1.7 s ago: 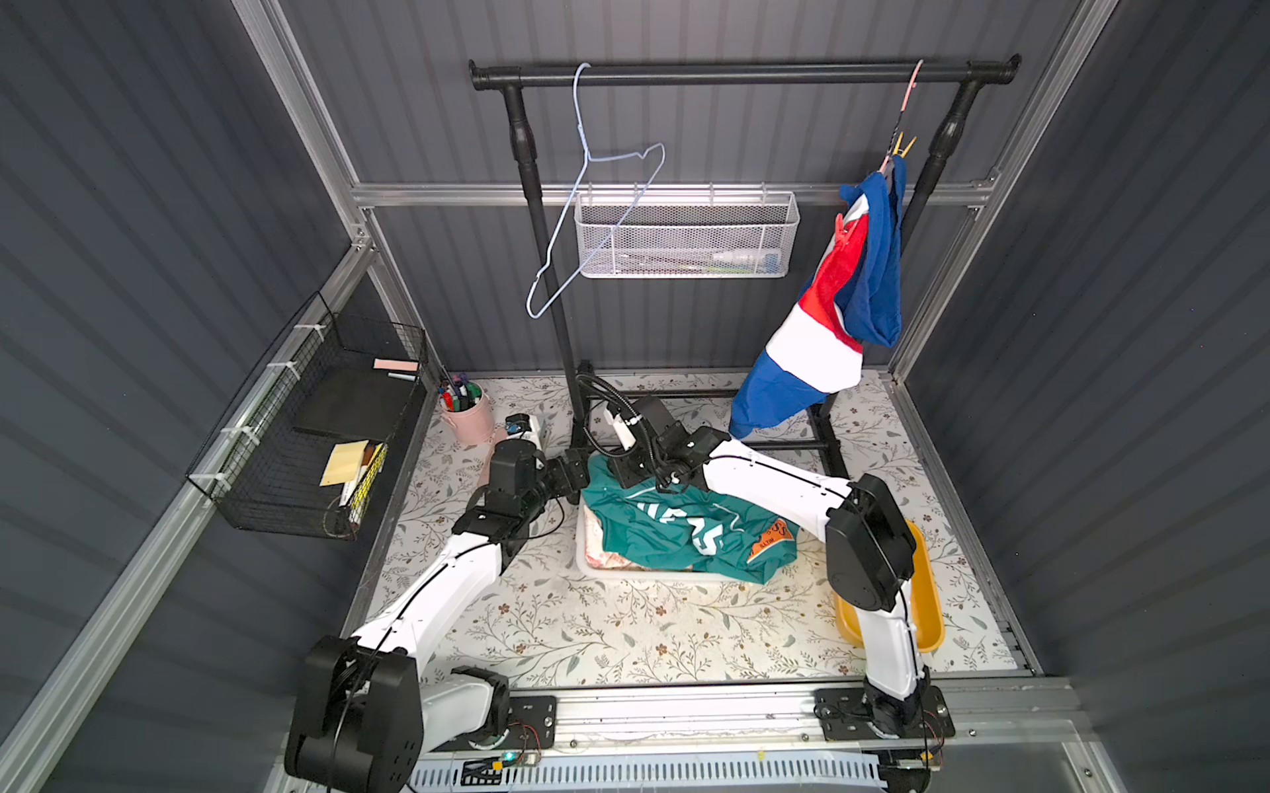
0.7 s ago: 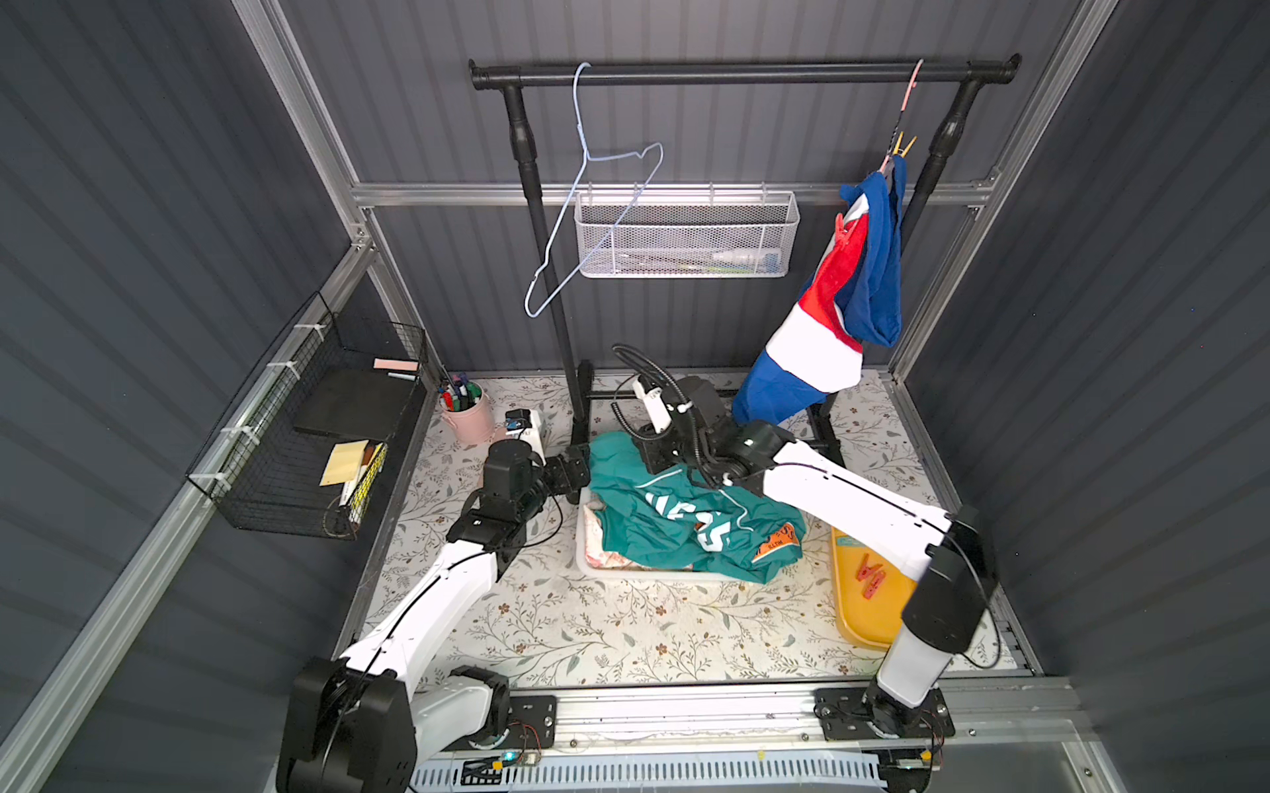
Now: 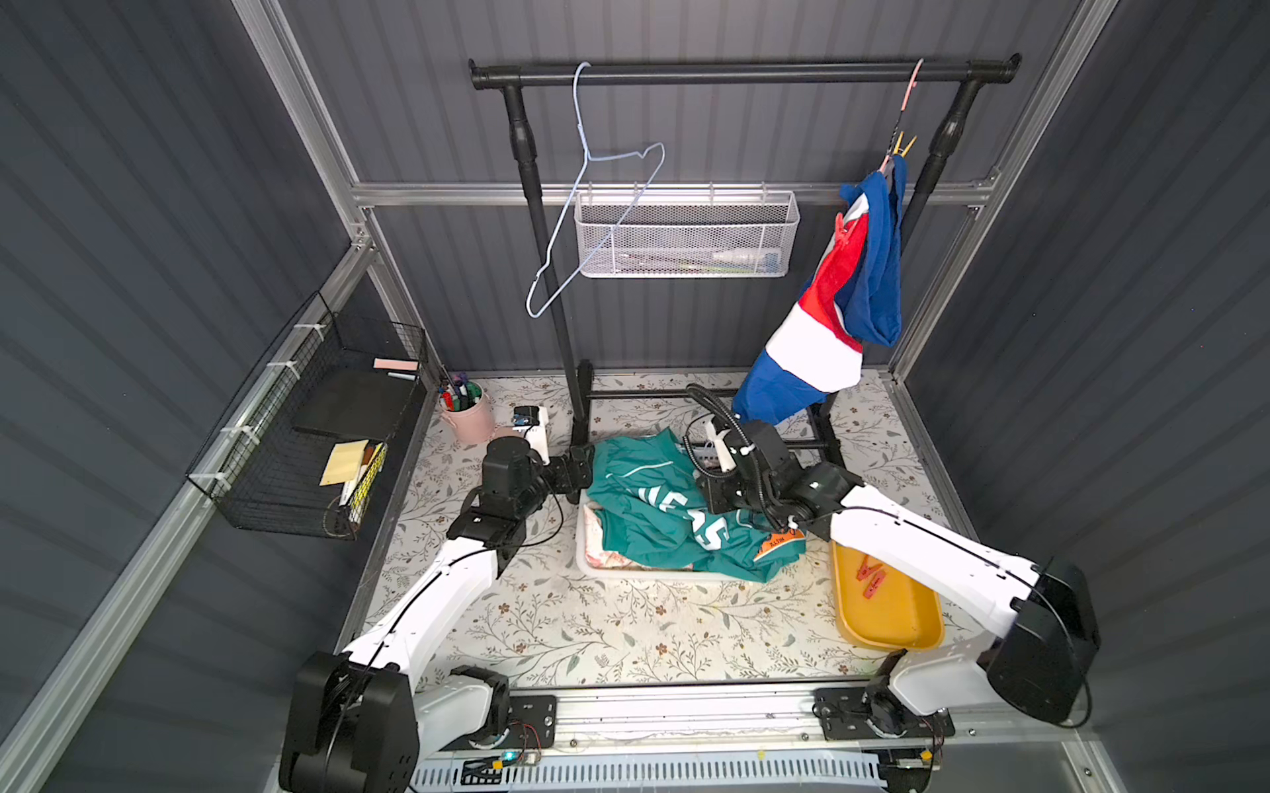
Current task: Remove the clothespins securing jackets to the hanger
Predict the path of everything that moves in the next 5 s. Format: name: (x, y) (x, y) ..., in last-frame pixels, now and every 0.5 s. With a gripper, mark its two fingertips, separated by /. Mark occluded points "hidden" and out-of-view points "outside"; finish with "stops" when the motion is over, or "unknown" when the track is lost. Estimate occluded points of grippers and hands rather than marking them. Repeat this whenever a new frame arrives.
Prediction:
light blue wire hanger: hidden (696, 472) (696, 472) (696, 472) (696, 472) (696, 471) (698, 465) (703, 450) (704, 441) (704, 434) (695, 438)
red clothespin: (841, 228) (841, 228) (841, 228) (838, 227) (822, 220) (807, 213) (813, 217) (822, 221) (835, 225) stops
robot's left gripper: (547, 449)/(593, 447) (569, 445)/(614, 450) (569, 442)/(614, 448) (580, 442)/(624, 450) (580, 442)/(625, 451) (579, 440)/(624, 450) (578, 439)/(623, 449) (610, 410)/(659, 427) (618, 419)/(655, 433) (640, 436)/(642, 437) (622, 415)/(625, 416)
robot's right gripper: (697, 483)/(708, 481) (842, 529)/(854, 536) (849, 545)/(880, 577) (769, 452)/(809, 465) (690, 431)/(724, 436) (703, 439)/(721, 443) (705, 435)/(708, 435) (705, 411)/(708, 411) (701, 406)/(704, 405) (703, 405)/(706, 404) (727, 429)/(729, 428)

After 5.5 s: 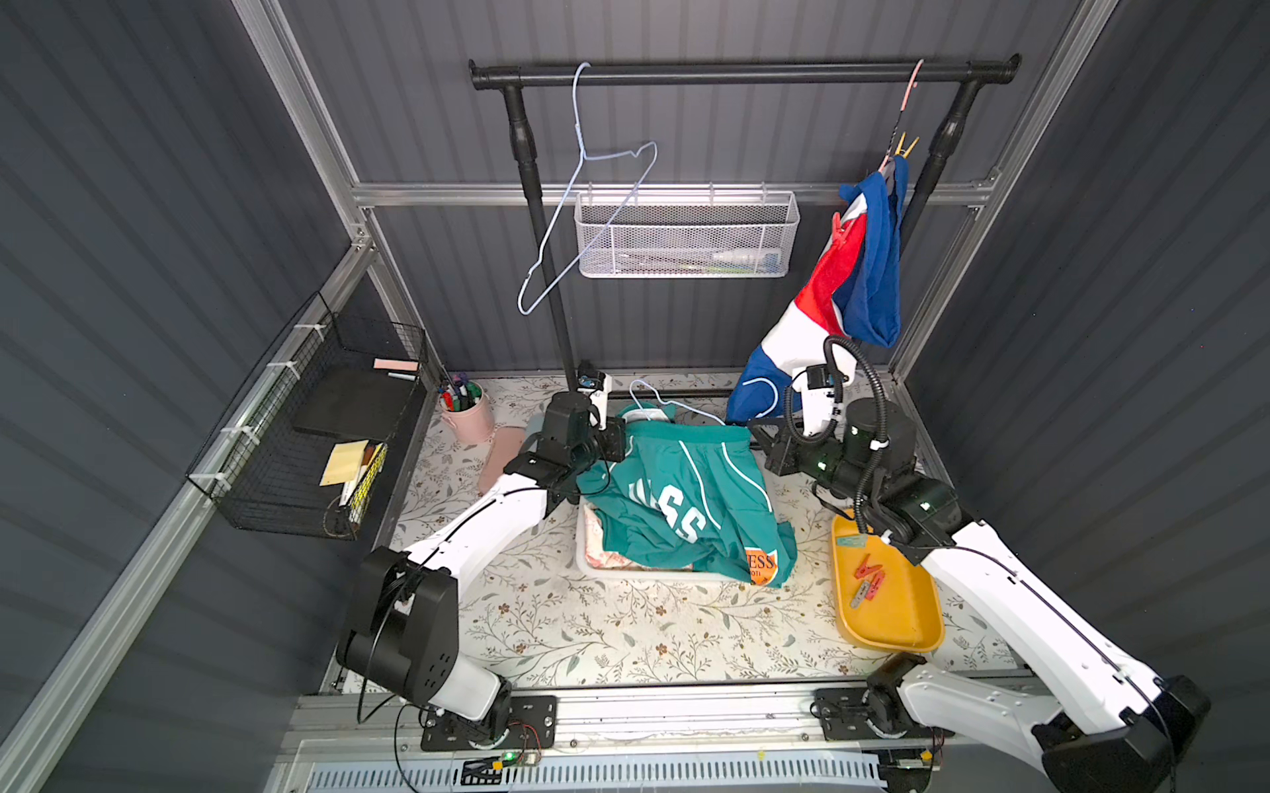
light blue wire hanger: (702, 432) (685, 418) (677, 406) (667, 401) (659, 392) (614, 364) (603, 357) (631, 336) (666, 311) (701, 285) (742, 207)
light blue wire hanger: (585, 190) (591, 192) (588, 192) (591, 192) (591, 192) (587, 191) (590, 192) (587, 195) (582, 197) (577, 200) (616, 185)
red clothespin: (837, 228) (836, 227) (829, 225) (823, 221) (818, 219) (824, 221) (811, 216) (814, 216) (822, 219) (829, 222) (842, 227)
robot's left gripper: (618, 421)/(621, 421) (587, 426)/(631, 434) (575, 391)/(610, 407) (595, 384)/(608, 395) (600, 381)/(601, 381) (523, 354)/(523, 354) (515, 354)/(515, 353) (516, 355)/(517, 355) (516, 364)/(521, 361) (512, 387)/(534, 380) (515, 409)/(541, 403)
robot's right gripper: (751, 422)/(753, 422) (728, 398)/(729, 398) (731, 377)/(732, 378) (722, 381)/(722, 381) (714, 374)/(721, 378) (723, 388)/(743, 392) (706, 402)/(717, 410) (698, 414)/(699, 417) (702, 415)/(702, 415) (782, 372)/(783, 372) (822, 291)/(824, 291)

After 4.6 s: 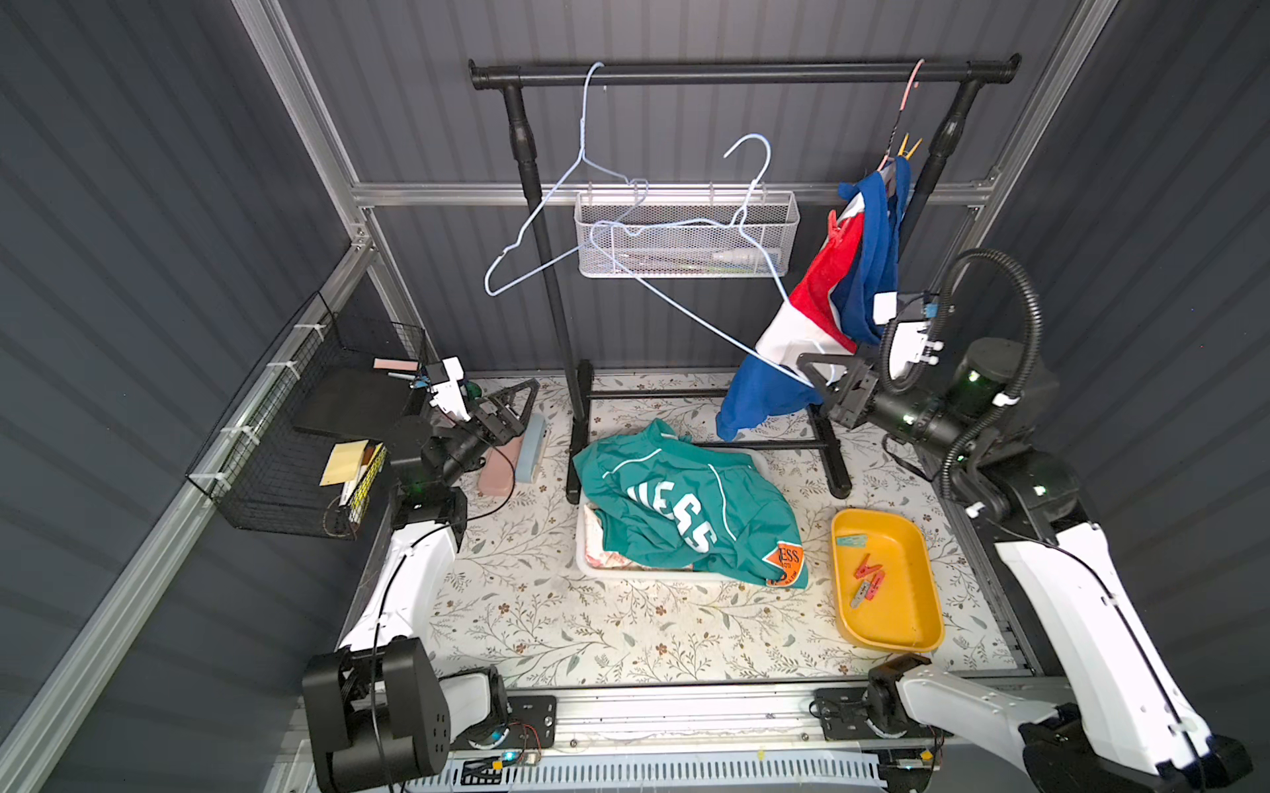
light blue wire hanger: (716, 264) (746, 198) (732, 176) (715, 187) stops
light blue wire hanger: (571, 202) (623, 182) (619, 184) (610, 188) (605, 191) stops
yellow clothespin: (907, 147) (901, 147) (901, 147) (902, 147) (903, 147) (903, 147) (905, 147) (903, 147) (889, 148) (875, 148) (872, 147)
red clothespin: (831, 224) (843, 228) (841, 228) (840, 228) (840, 228) (841, 228) (838, 227) (842, 228) (861, 232) (884, 236) (890, 236)
robot's left gripper: (512, 390)/(535, 383) (515, 412)/(541, 405) (517, 418)/(544, 412) (516, 419)/(544, 413) (571, 415)/(605, 419) (627, 453)/(661, 459) (663, 493)/(680, 500) (654, 500)/(671, 505) (645, 493)/(677, 500) (642, 478)/(684, 489) (644, 467)/(686, 481)
robot's right gripper: (797, 360)/(799, 360) (817, 283)/(819, 283) (797, 255)/(800, 255) (772, 281)/(801, 276) (756, 323)/(808, 314) (758, 476)/(803, 481) (718, 517)/(731, 520) (678, 509)/(688, 513) (703, 486)/(743, 498) (774, 421)/(824, 432) (831, 296)/(907, 304)

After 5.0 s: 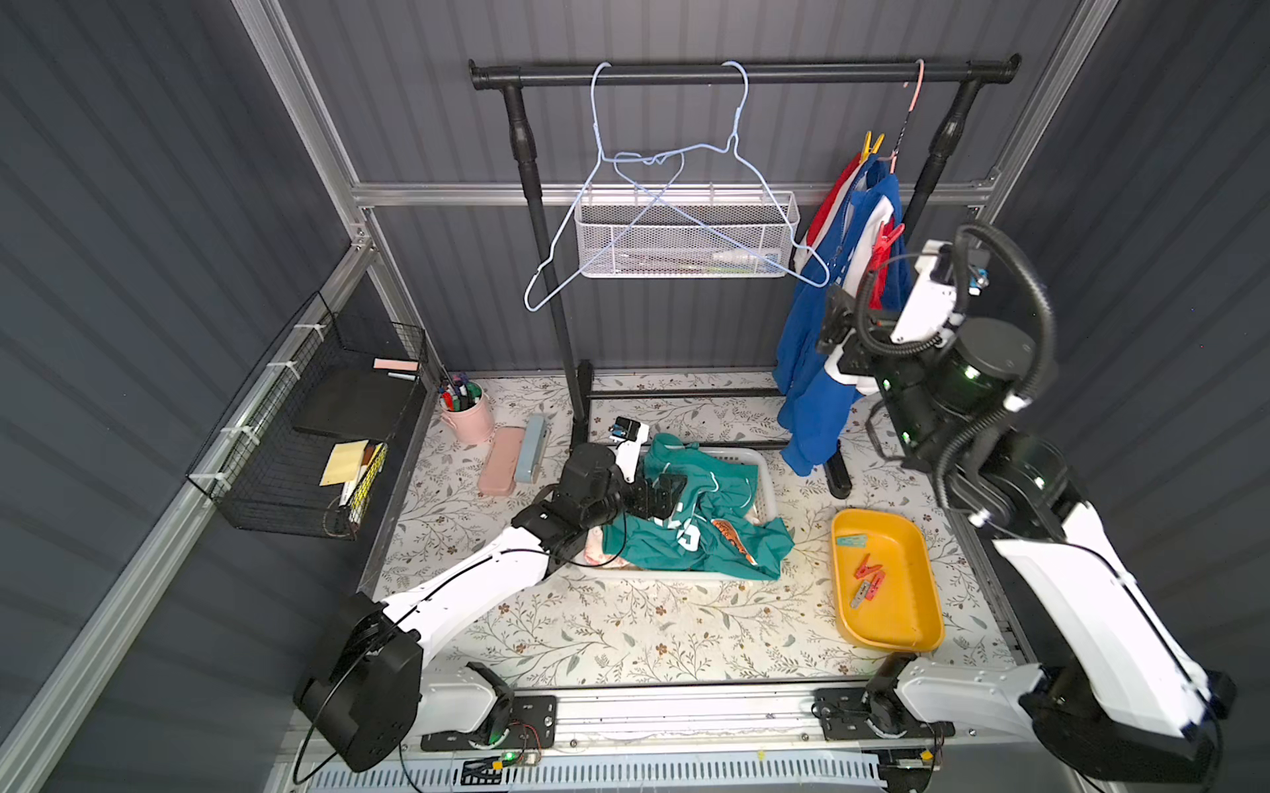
blue, red and white jacket: (841, 309) (841, 307) (849, 311) (846, 305) (846, 291) (862, 290) (893, 301) (912, 364) (868, 424) (850, 428) (853, 430)
pink hanger: (887, 170) (887, 170) (891, 170) (888, 170) (888, 162) (913, 155) (960, 162) (975, 225) (911, 280) (881, 287) (879, 291)
yellow clothespin: (873, 147) (879, 147) (865, 145) (851, 144) (837, 138) (858, 133) (894, 127) (893, 184) (813, 248) (780, 257) (780, 262)
red clothespin: (889, 236) (885, 236) (905, 240) (907, 237) (915, 226) (947, 219) (999, 239) (1029, 312) (985, 365) (964, 371) (960, 371)
robot's left gripper: (644, 466)/(686, 480) (643, 468)/(685, 483) (644, 472)/(686, 487) (647, 473)/(688, 488) (649, 469)/(690, 485) (650, 468)/(691, 483) (650, 466)/(691, 480) (652, 449)/(694, 466) (669, 392)/(711, 419) (691, 353)/(734, 381) (715, 347)/(724, 353)
robot's right gripper: (830, 289)/(908, 298) (861, 295)/(910, 304) (883, 297)/(917, 306) (868, 290)/(892, 295) (877, 281)/(881, 282) (905, 260)/(909, 261) (955, 265)/(959, 266) (975, 364)/(978, 364) (941, 420)/(944, 420) (921, 425)/(924, 425) (919, 425)/(922, 425)

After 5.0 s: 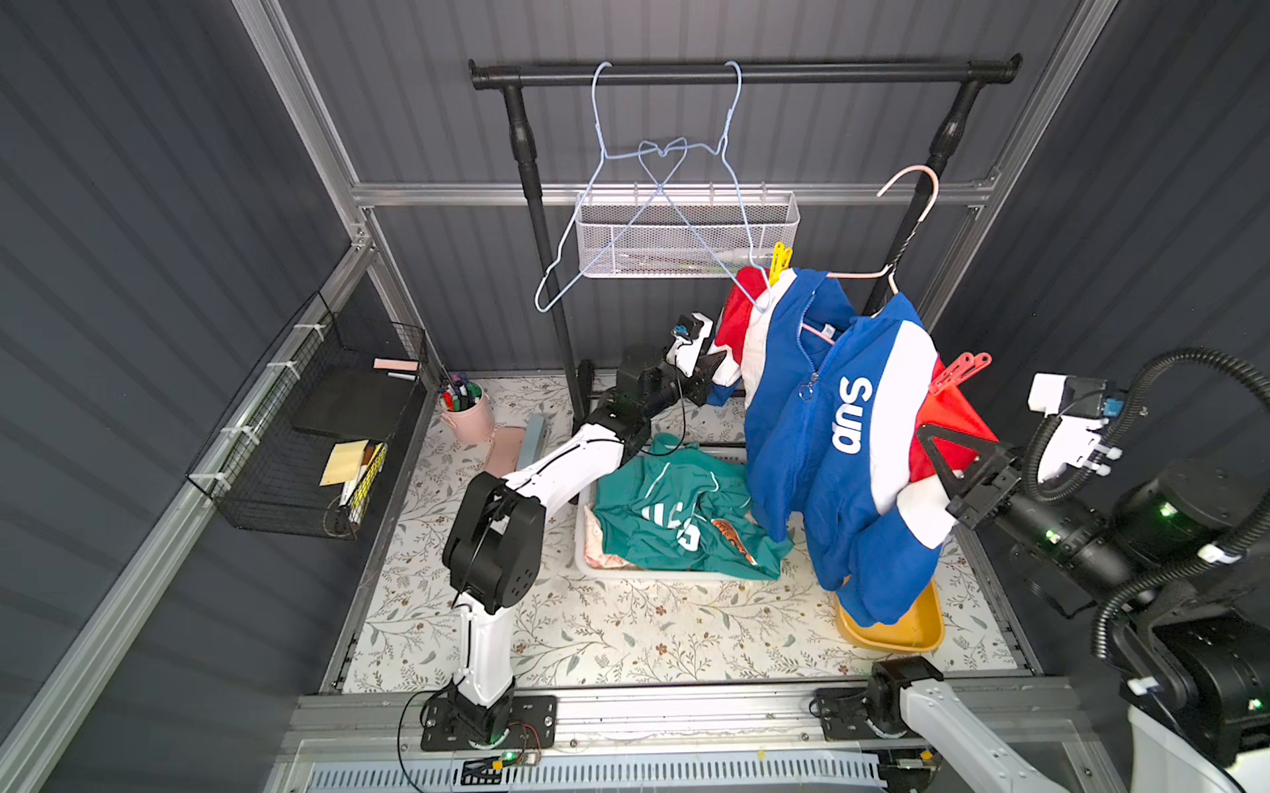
blue, red and white jacket: (853, 430) (871, 426) (889, 422) (822, 394) (707, 398) (660, 425) (653, 447) (665, 471) (677, 496) stops
pink hanger: (879, 291) (906, 274) (933, 256) (849, 226) (678, 247) (611, 295) (614, 338) (628, 374) (643, 410) stops
yellow clothespin: (780, 262) (791, 242) (802, 222) (701, 202) (567, 259) (515, 322) (519, 363) (545, 396) (571, 428) stops
red clothespin: (960, 371) (999, 374) (1038, 377) (978, 336) (804, 305) (720, 318) (705, 359) (709, 397) (712, 436) stops
robot's left gripper: (715, 347)/(724, 353) (747, 363)/(749, 365) (779, 369)/(780, 371) (743, 357)/(745, 359) (663, 346)/(665, 347) (614, 381)/(617, 382) (634, 425)/(636, 426) (663, 443)/(664, 444) (662, 475)/(663, 476) (652, 475)/(664, 478) (648, 429)/(671, 433)
robot's right gripper: (919, 425)/(922, 425) (926, 412)/(928, 412) (977, 428)/(980, 427) (932, 398)/(934, 396) (780, 365)/(781, 363) (711, 363)/(713, 361) (710, 402)/(712, 400) (723, 436)/(724, 435) (713, 476)/(715, 475) (708, 485)/(709, 485) (711, 487)/(712, 486)

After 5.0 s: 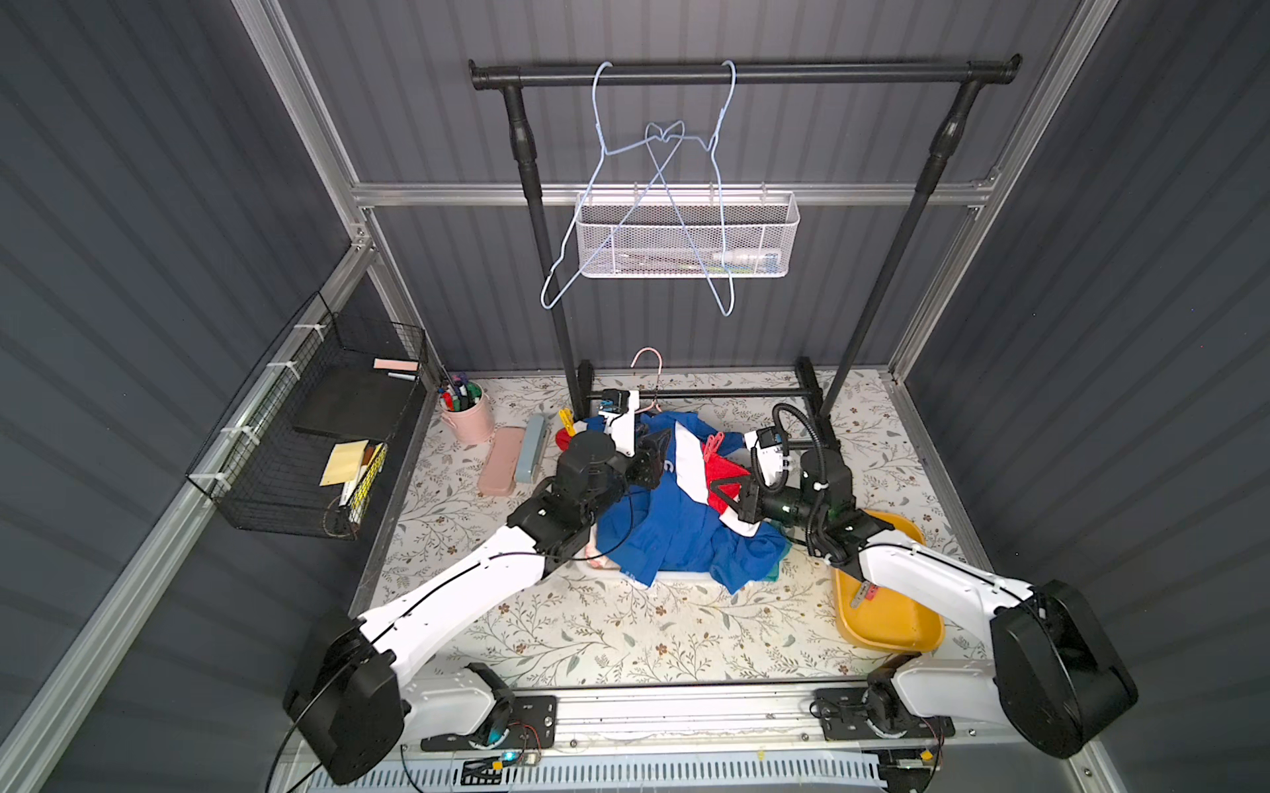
robot's left gripper: (648, 429)/(671, 433) (668, 454)/(669, 454) (691, 523)/(692, 524) (702, 537)/(703, 538) (700, 493)/(715, 498) (720, 515)/(722, 517) (746, 566)/(747, 567) (744, 544)/(745, 545) (737, 532)/(738, 532) (712, 519)/(747, 538) (654, 456)/(696, 470)

